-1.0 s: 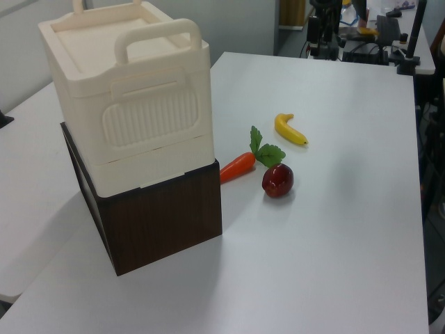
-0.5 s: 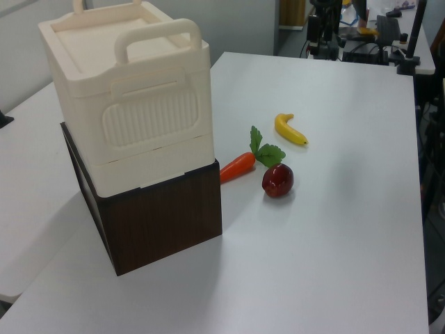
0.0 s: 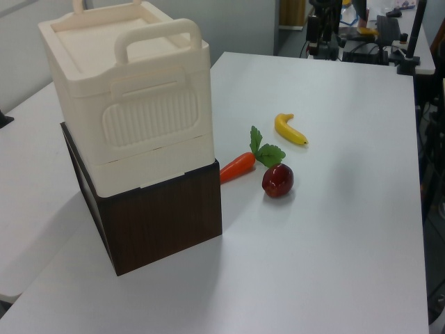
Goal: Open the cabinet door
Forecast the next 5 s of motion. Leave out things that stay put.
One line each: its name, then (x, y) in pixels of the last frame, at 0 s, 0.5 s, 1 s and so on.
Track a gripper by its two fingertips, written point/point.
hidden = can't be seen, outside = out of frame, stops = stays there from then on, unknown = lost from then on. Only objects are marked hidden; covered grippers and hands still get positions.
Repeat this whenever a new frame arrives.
gripper: (325, 42)/(313, 55) (305, 39)/(295, 52) (272, 38)/(267, 52) (245, 48)/(246, 63) (228, 64)/(232, 81) (213, 84)/(215, 95) (209, 87)/(210, 95) (207, 87)/(209, 93) (205, 86)/(206, 89) (209, 86)/(210, 89) (220, 84)/(221, 87)

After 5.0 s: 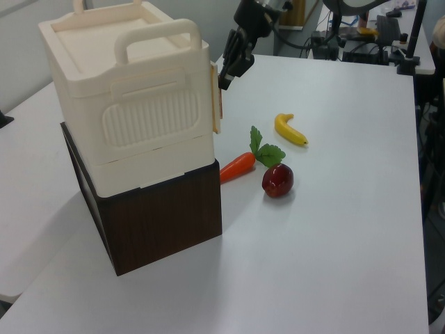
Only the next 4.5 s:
cream plastic cabinet door: (193, 77) (206, 71) (214, 65) (216, 62) (216, 61) (213, 53) (199, 46) (210, 50) (205, 48) (203, 47)
gripper: (220, 84)/(220, 87) (249, 71)/(251, 82) (270, 27)/(269, 42) (280, 13)/(280, 28) (258, 24)/(258, 40) (244, 47)/(239, 62) (250, 43)/(242, 57) (256, 52)/(248, 66) (269, 59)/(261, 73) (302, 57)/(293, 70)

